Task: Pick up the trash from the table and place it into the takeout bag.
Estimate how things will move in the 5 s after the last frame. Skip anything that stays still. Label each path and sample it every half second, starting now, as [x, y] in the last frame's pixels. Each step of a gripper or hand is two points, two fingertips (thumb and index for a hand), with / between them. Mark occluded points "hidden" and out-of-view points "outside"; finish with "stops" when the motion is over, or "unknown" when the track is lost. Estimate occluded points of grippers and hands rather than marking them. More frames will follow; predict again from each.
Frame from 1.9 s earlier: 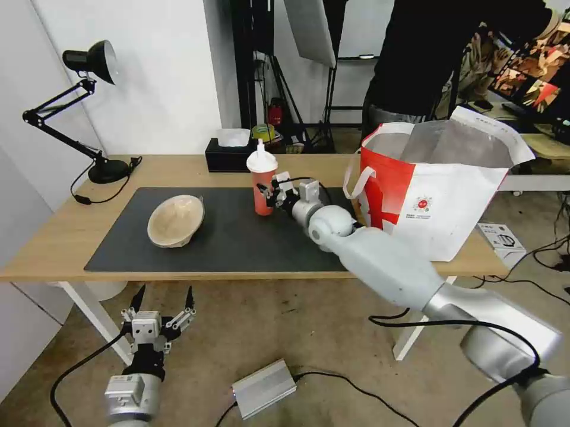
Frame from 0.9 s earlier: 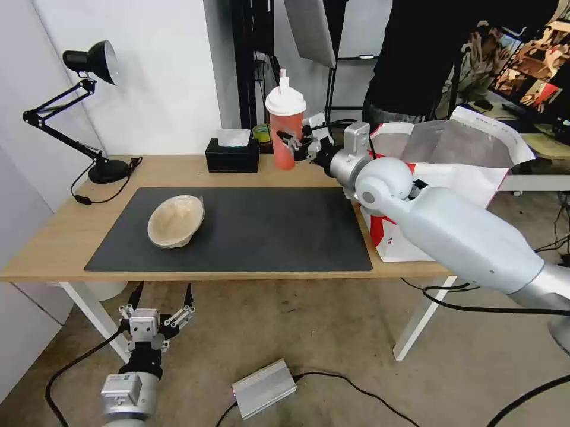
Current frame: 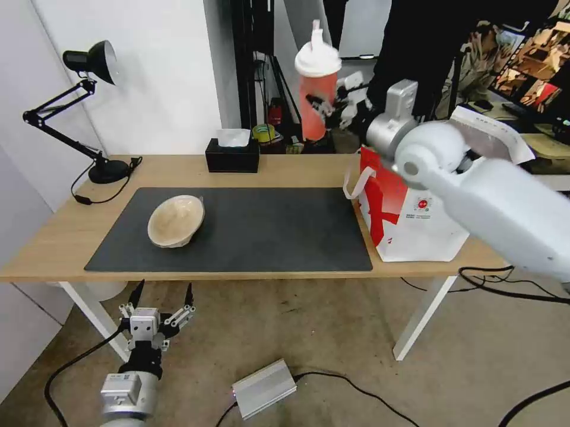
red drink cup with white lid and straw: [317, 87] [355, 46] [396, 73] [437, 101] [443, 115] [443, 125] [435, 135] [431, 141] hidden hidden hidden
robot's right gripper: [311, 94]/[310, 95] [353, 55]/[352, 56] [406, 89]/[405, 90] [432, 111]/[432, 112] [439, 123]/[439, 124] [439, 134]/[438, 135] [435, 143]/[434, 144] [439, 132]/[430, 151] [452, 120]/[436, 153] [446, 64]/[416, 97] [444, 22]/[399, 49]

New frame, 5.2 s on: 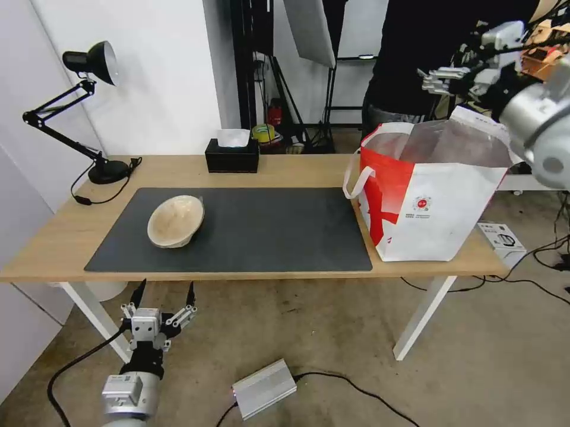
hand on the right: outside outside [563, 11]/[569, 3] [556, 7]/[566, 3] [542, 11]/[553, 20] [533, 25]/[544, 31] [533, 28]/[542, 37] [533, 32]/[541, 42] [533, 35]/[540, 46] stops
robot's left gripper: [144, 283]/[193, 285] [140, 286]/[189, 288] [133, 289]/[183, 289] [136, 289]/[186, 289] [137, 289]/[187, 290] [137, 290]/[188, 291] [137, 290]/[187, 291] [137, 291]/[188, 292] [137, 290]/[188, 291] [135, 286]/[186, 288] [113, 260]/[170, 266]
robot's right gripper: [463, 35]/[413, 59] [526, 36]/[462, 63] [478, 114]/[422, 130] [477, 159]/[419, 167] [452, 217]/[400, 221] [424, 249]/[378, 255] [419, 265]/[375, 269] [426, 274]/[381, 276] [426, 278]/[382, 281] stops

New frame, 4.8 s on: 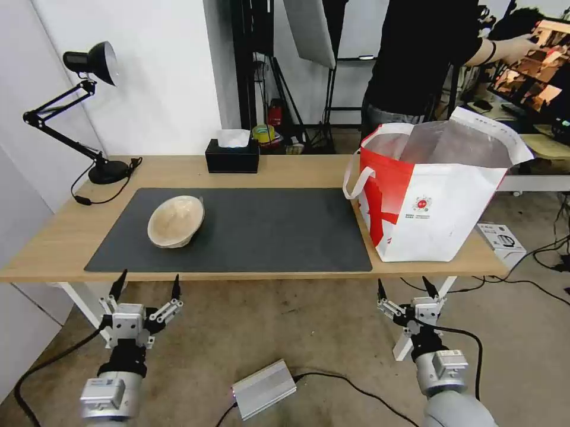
robot's left gripper: [124, 274]/[178, 277] [118, 236]/[175, 248] [146, 230]/[193, 249] [157, 236]/[197, 257] [160, 230]/[197, 251] [153, 226]/[190, 247] [151, 222]/[186, 244] [154, 221]/[187, 243] [156, 221]/[188, 244] [157, 221]/[188, 243] [161, 220]/[191, 242]
robot's right gripper: [424, 279]/[380, 281] [422, 279]/[378, 283] [419, 278]/[376, 282] [418, 279]/[375, 281] [418, 279]/[375, 282] [416, 279]/[373, 281] [415, 279]/[372, 282] [412, 277]/[369, 280] stops

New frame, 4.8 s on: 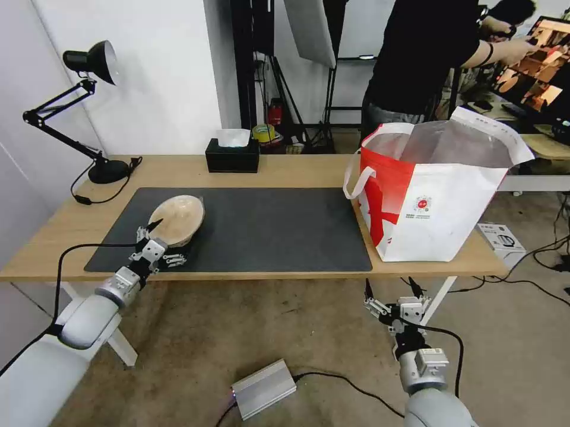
beige paper bowl: [175, 222] [171, 221] [166, 221] [163, 219] [166, 210] [170, 202] [176, 190] [203, 156] [233, 133] [265, 117] [305, 108]
robot's left gripper: [160, 220]/[191, 242] [166, 223]/[188, 239] [166, 229]/[175, 235] [166, 237]/[166, 238] [168, 231]/[169, 231] [170, 218]/[171, 218] [175, 208]/[175, 208] [200, 179]/[200, 179] [228, 146]/[228, 146] [260, 134]/[260, 134] [300, 123]/[300, 123]

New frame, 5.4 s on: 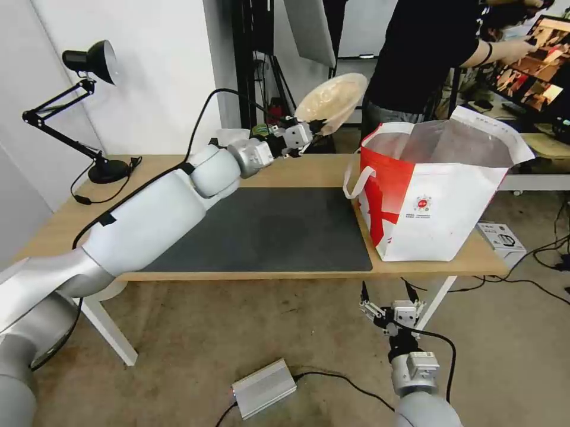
beige paper bowl: [330, 105] [350, 94] [368, 99] [386, 104] [403, 109] [416, 116] [422, 125] [424, 133] [427, 133] hidden [419, 165]
hand on the right: [531, 36]/[537, 48] [531, 36]/[539, 48] [531, 36]/[542, 47] [531, 36]/[545, 47] stops
robot's left gripper: [322, 120]/[322, 120] [343, 111]/[343, 112] [365, 111]/[365, 111] [387, 117]/[387, 118] [395, 126]/[395, 126] [407, 134]/[407, 134] [412, 142]/[412, 142] [414, 149]/[414, 149] [418, 147]/[417, 151] [422, 134]/[421, 162] [422, 120]/[422, 166]

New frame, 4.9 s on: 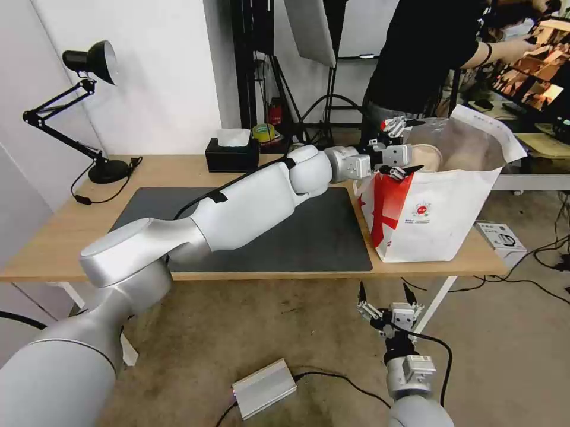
hand on the right: [531, 36]/[550, 47] [531, 35]/[549, 47] [532, 35]/[546, 46] [533, 35]/[538, 46] stops
robot's left gripper: [420, 123]/[420, 168] [417, 90]/[422, 138] [379, 13]/[397, 66] outside/[348, 17] outside/[265, 40] [145, 75]/[190, 111] [108, 156]/[158, 176] [118, 225]/[168, 233] [128, 256]/[178, 260] [141, 273]/[190, 276] [142, 279]/[192, 282]

